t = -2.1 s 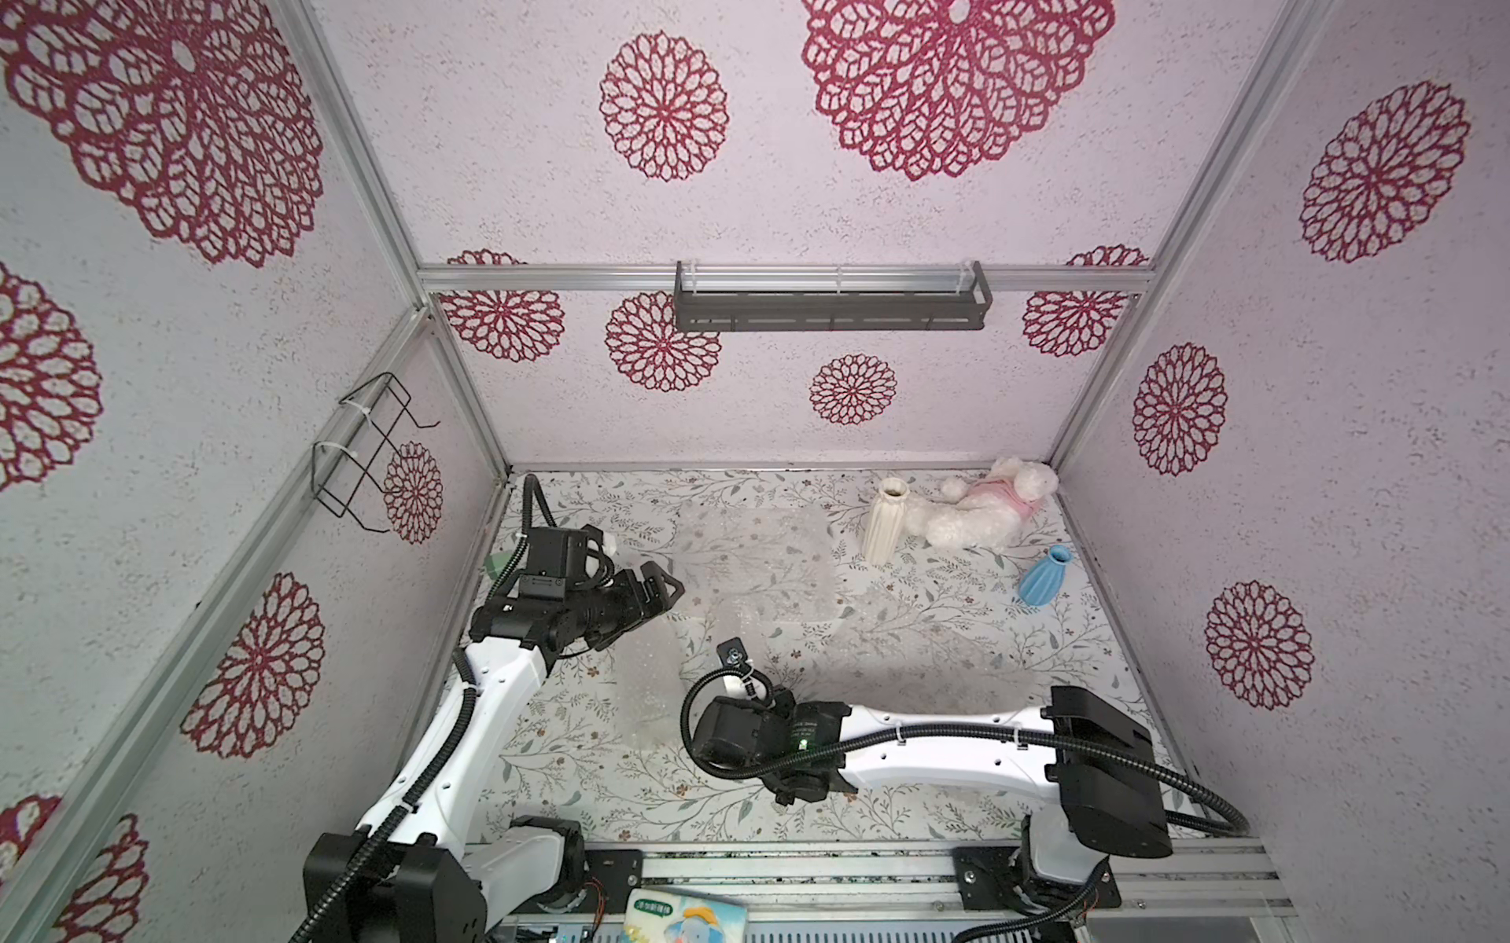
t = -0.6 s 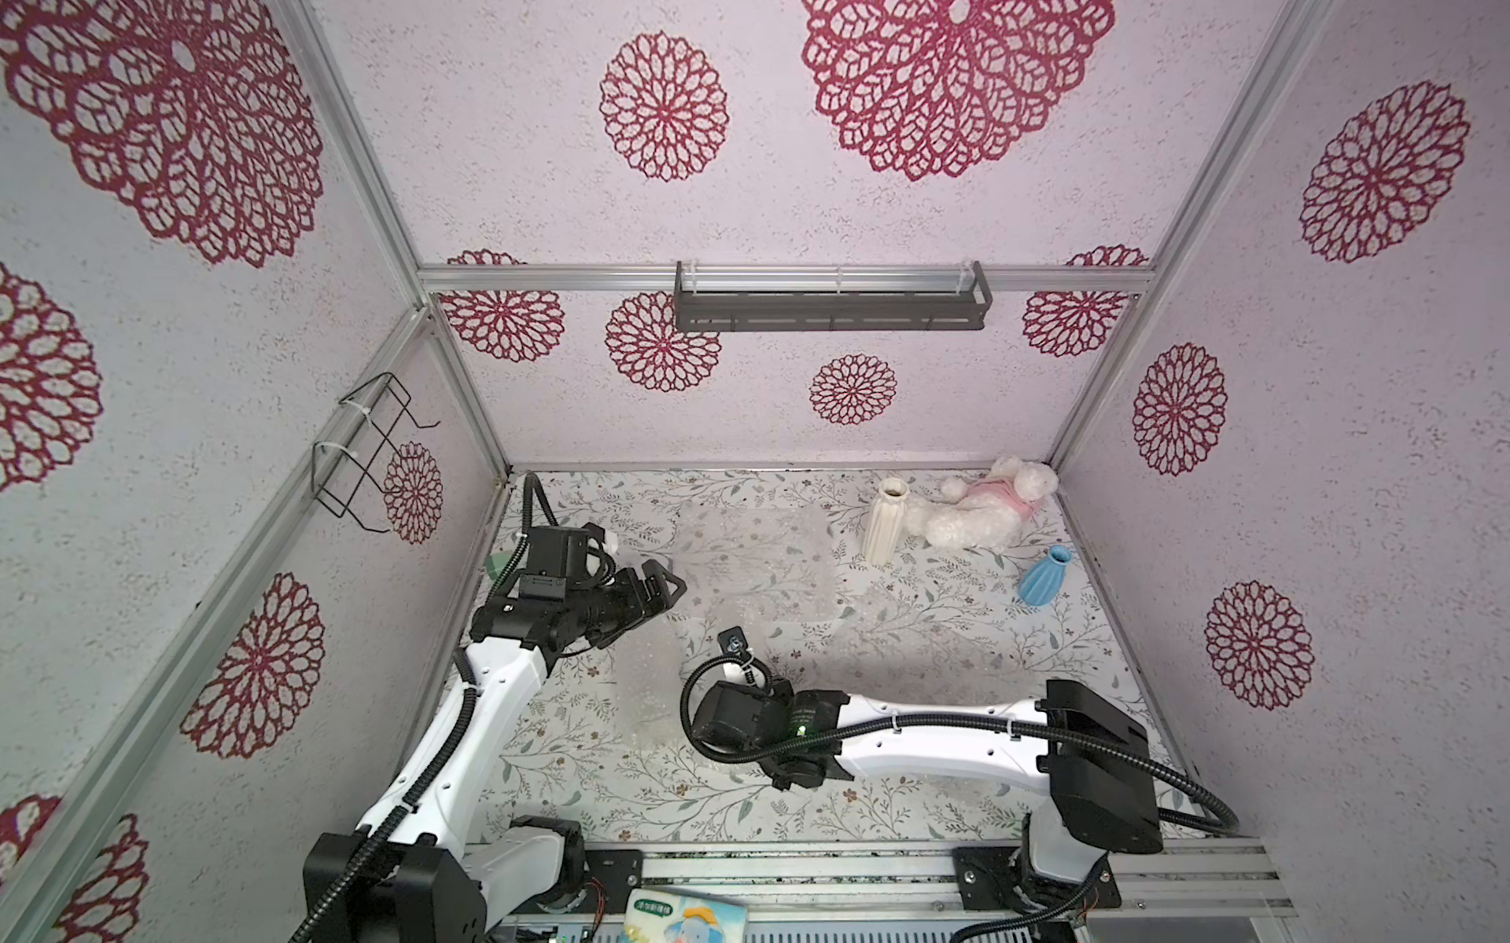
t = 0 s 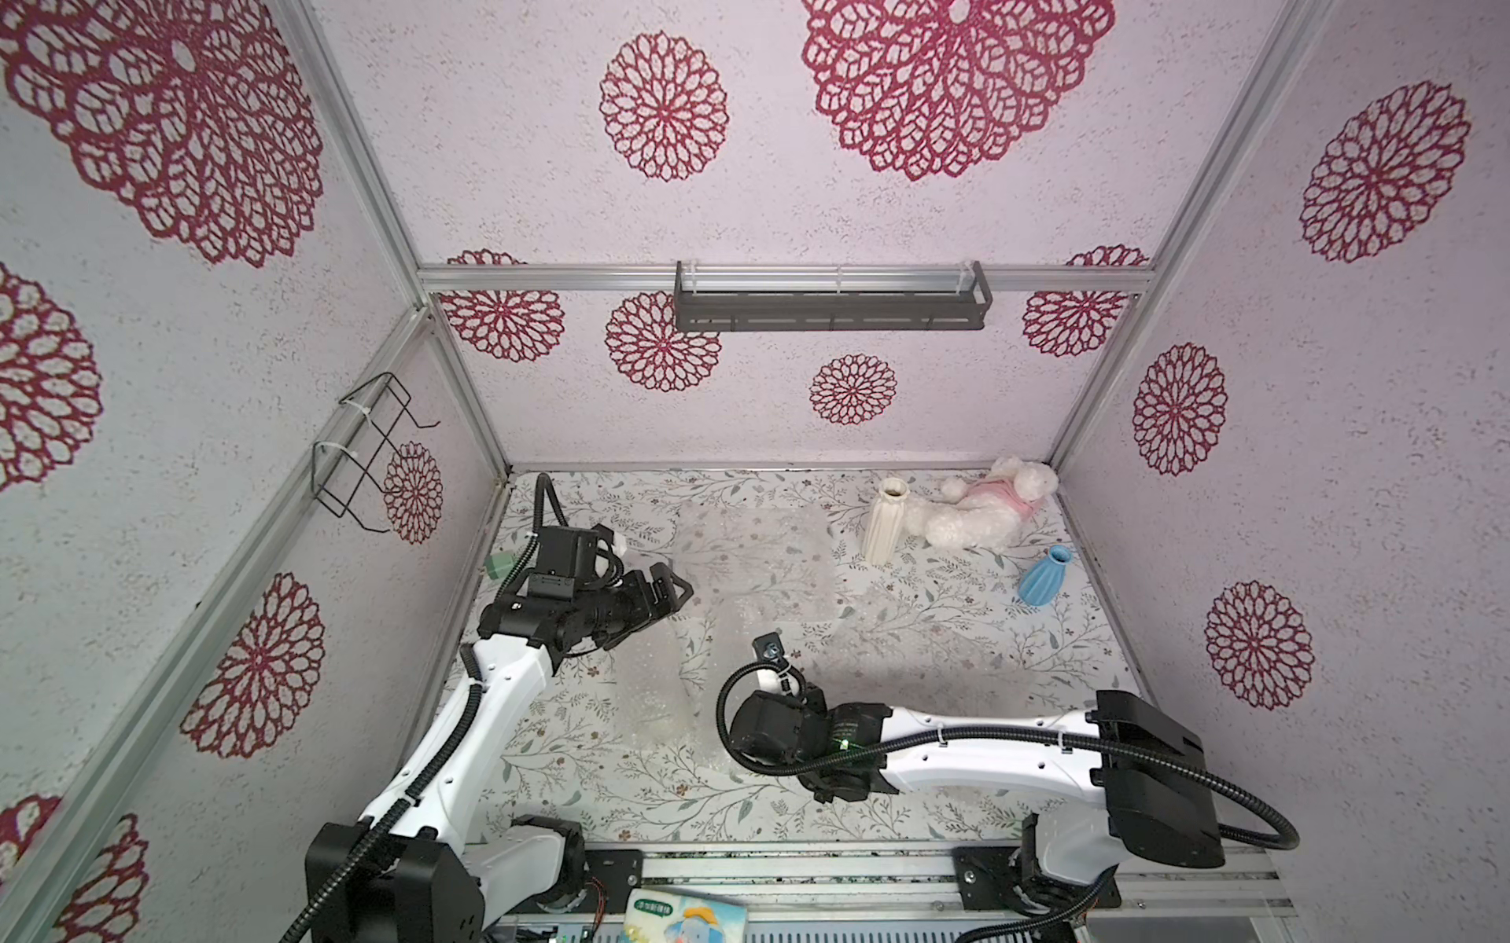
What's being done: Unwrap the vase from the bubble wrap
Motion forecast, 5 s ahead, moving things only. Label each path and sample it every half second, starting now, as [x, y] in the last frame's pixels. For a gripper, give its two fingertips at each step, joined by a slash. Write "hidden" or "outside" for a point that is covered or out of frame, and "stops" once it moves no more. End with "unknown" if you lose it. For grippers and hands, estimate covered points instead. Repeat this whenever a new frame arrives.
robot's left gripper: [647, 617]/[693, 591] [668, 642]/[721, 625] [678, 654]/[729, 636] [686, 655]/[734, 637] [691, 652]/[736, 635] [693, 654]/[737, 637] stops
robot's right gripper: [766, 698]/[767, 697] [793, 707]/[794, 706] [806, 723]/[827, 717] [802, 707]/[833, 693] [775, 700]/[803, 687] [767, 702]/[791, 692] [773, 702]/[793, 694] [785, 704]/[803, 698] [781, 698]/[798, 692] stops

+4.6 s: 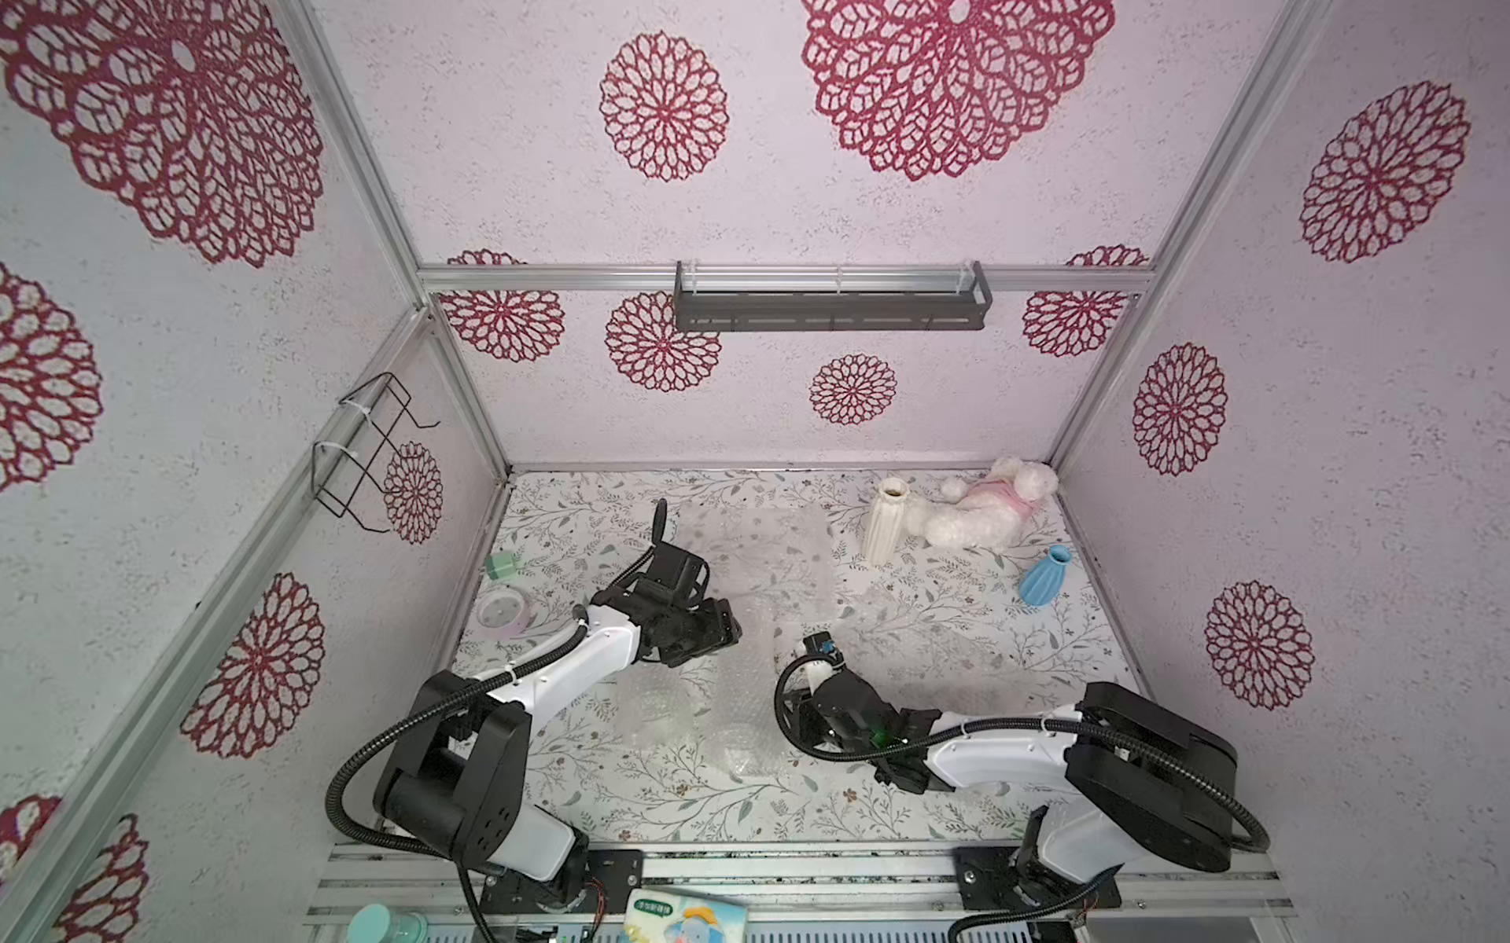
robot's left gripper: [704, 648]/[742, 633] [704, 651]/[741, 636] [719, 648]/[748, 634] [743, 643]/[759, 634] [758, 627]/[760, 627] [786, 612]/[787, 611] [824, 597]/[825, 596] [821, 598]/[841, 592] [761, 598]/[813, 584] [738, 603]/[789, 588] [703, 646]/[747, 627]
robot's right gripper: [779, 700]/[790, 696] [790, 700]/[791, 699] [791, 700]/[792, 699] [791, 700]/[792, 699] [792, 699]/[793, 699] [801, 699]/[802, 698] [809, 695]/[810, 694] [808, 693]/[823, 687] [854, 681]/[881, 673] [842, 673]/[874, 665] [791, 624]/[822, 628]

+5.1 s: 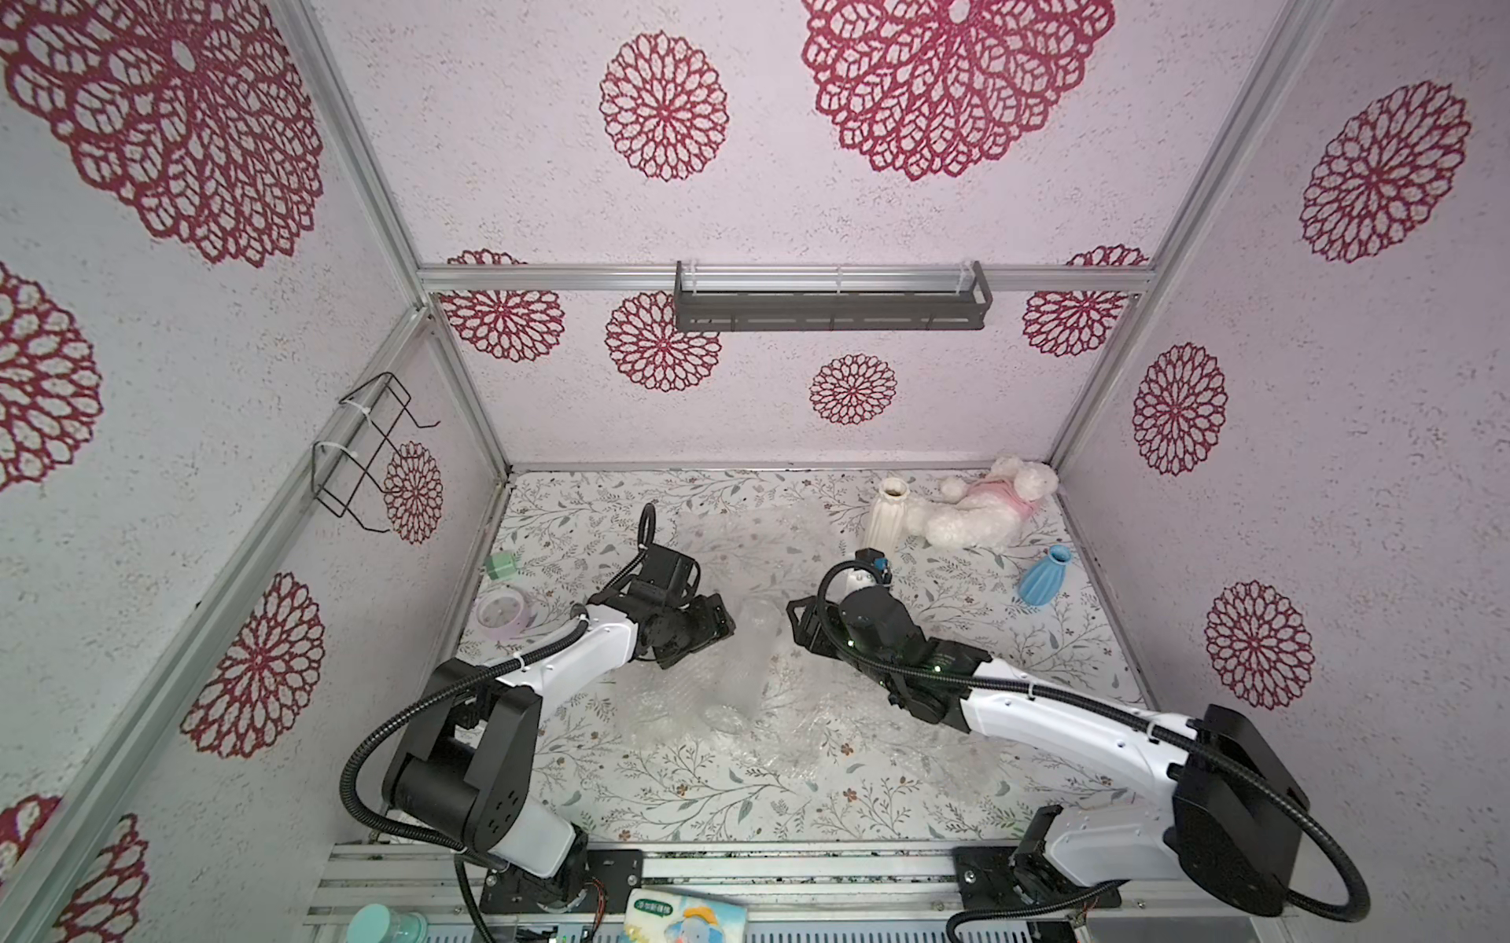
clear glass vase: [743, 670] [743, 670] [743, 670] [743, 670] [744, 670] [747, 671] [751, 672] [757, 677] [762, 672] [767, 643] [778, 559]
robot's right gripper: [789, 607]/[820, 617] [747, 596]/[795, 616] [745, 595]/[788, 616] [742, 604]/[784, 626] [743, 612]/[782, 632] [746, 612]/[780, 629] [743, 606]/[779, 618] [739, 617]/[780, 615] [727, 640]/[768, 625] [739, 595]/[782, 579] [759, 511]/[799, 502]

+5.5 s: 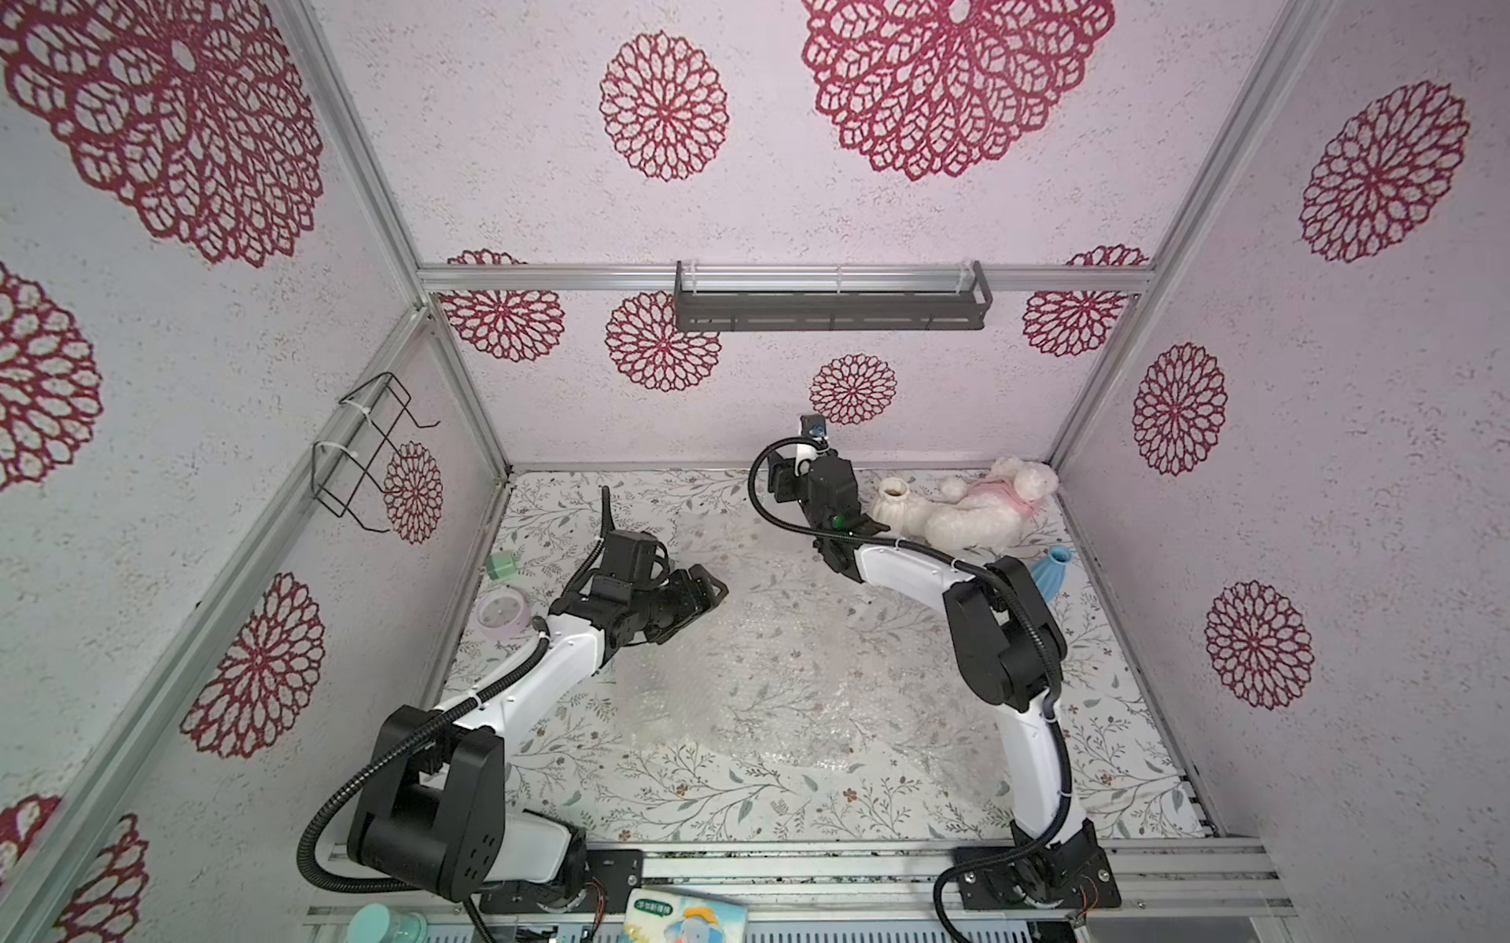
robot's left gripper: [692, 615]/[726, 590] [695, 618]/[729, 594] [698, 619]/[731, 594] [699, 622]/[732, 597] [702, 622]/[734, 597] [700, 623]/[735, 596] [672, 597]/[715, 572] [587, 641]/[630, 606] [603, 660]/[647, 629] [611, 675]/[656, 648] [601, 682]/[643, 649]
robot's right gripper: [771, 446]/[807, 441] [767, 417]/[801, 413] [773, 413]/[807, 408] [773, 412]/[807, 406] [770, 413]/[805, 406] [760, 409]/[808, 400] [755, 406]/[813, 392] [714, 558]/[765, 539] [704, 628]/[742, 614] [696, 653]/[730, 640] [723, 655]/[759, 642]

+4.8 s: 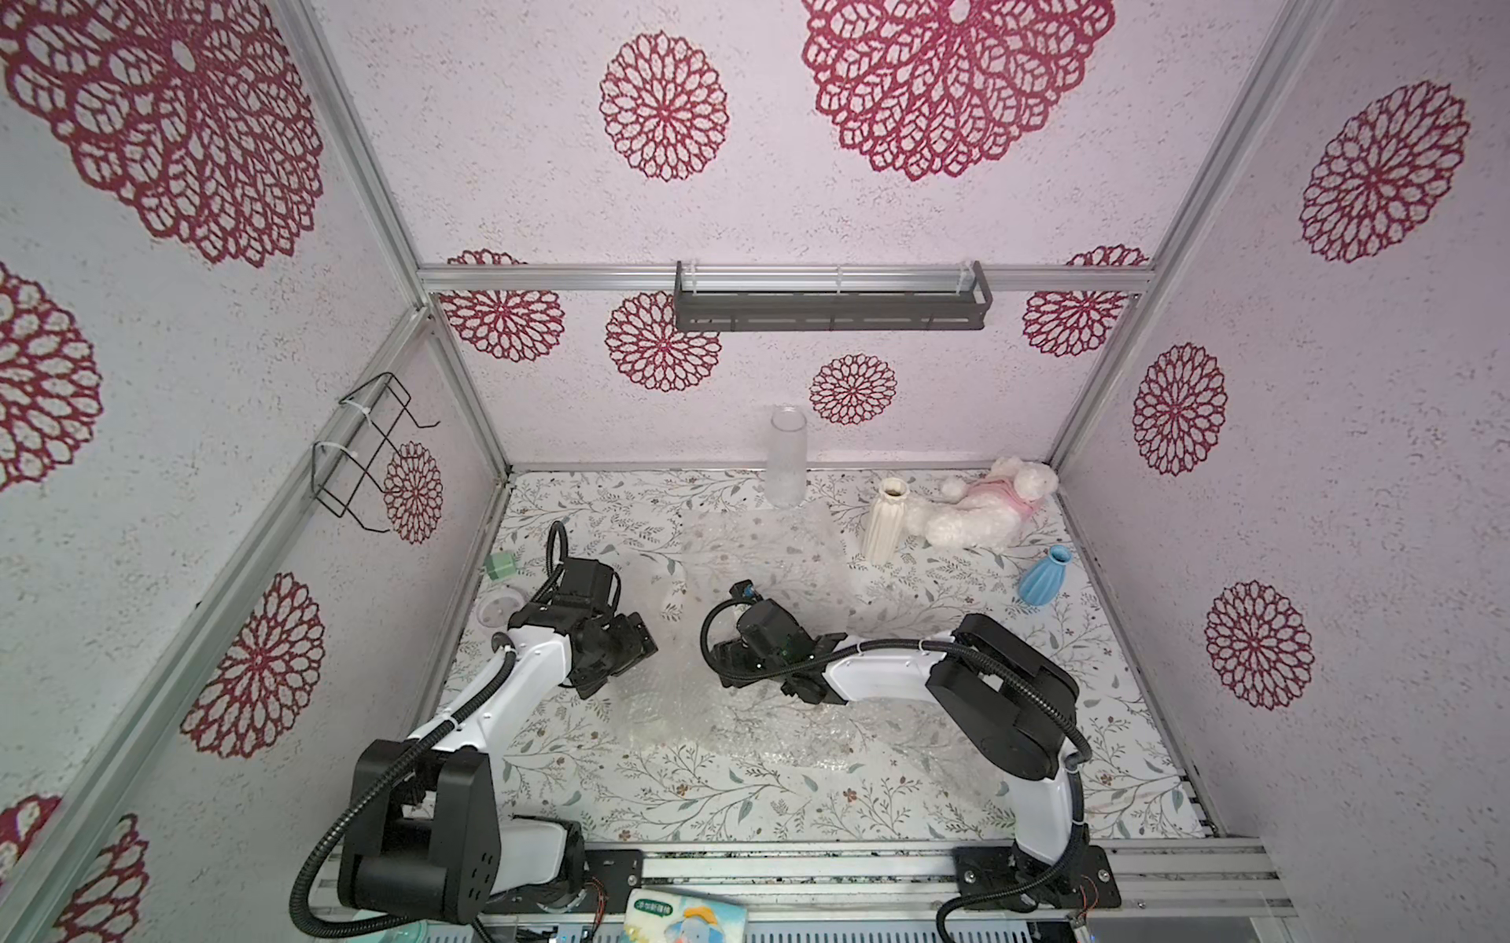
robot's left gripper: [605, 678]/[649, 649] [609, 683]/[648, 648] [613, 648]/[648, 609] [613, 662]/[643, 621] [616, 657]/[643, 615] [617, 656]/[644, 614] [616, 661]/[643, 619] [610, 671]/[638, 629] [601, 672]/[629, 629] [603, 660]/[635, 622] [626, 679]/[670, 651]
robot's right gripper: [712, 656]/[748, 643] [733, 658]/[769, 642] [688, 635]/[721, 616] [640, 667]/[668, 647] [648, 659]/[654, 655] [669, 652]/[670, 651] [675, 648]/[677, 647] [686, 650]/[687, 649] [693, 649]/[694, 648] [708, 651]/[709, 650] [719, 653]/[720, 652]

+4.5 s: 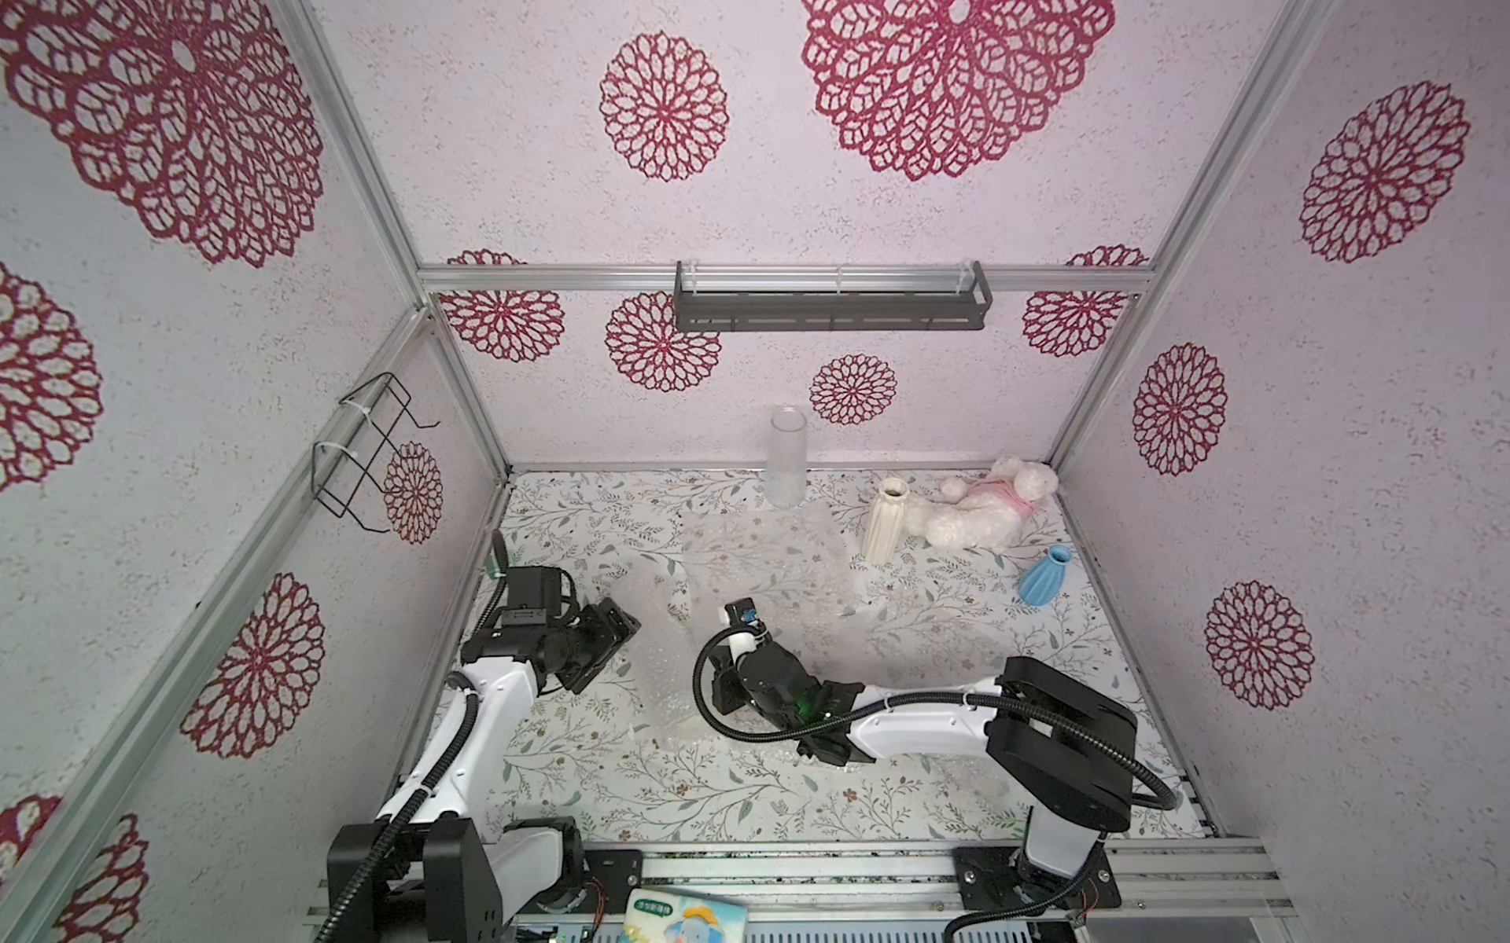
robot's left gripper: [606, 662]/[640, 625] [627, 680]/[672, 653] [624, 690]/[668, 661] [618, 699]/[661, 667] [627, 696]/[669, 663] [615, 681]/[651, 643] [607, 646]/[630, 614] [624, 626]/[636, 609] [634, 616]/[635, 615] [640, 587]/[642, 585] [666, 572]/[667, 571]
robot's right gripper: [710, 650]/[711, 650] [720, 653]/[721, 652] [729, 653]/[730, 653] [731, 654]/[741, 650] [732, 642]/[754, 631] [718, 662]/[738, 646] [704, 689]/[724, 670] [704, 694]/[724, 675] stops

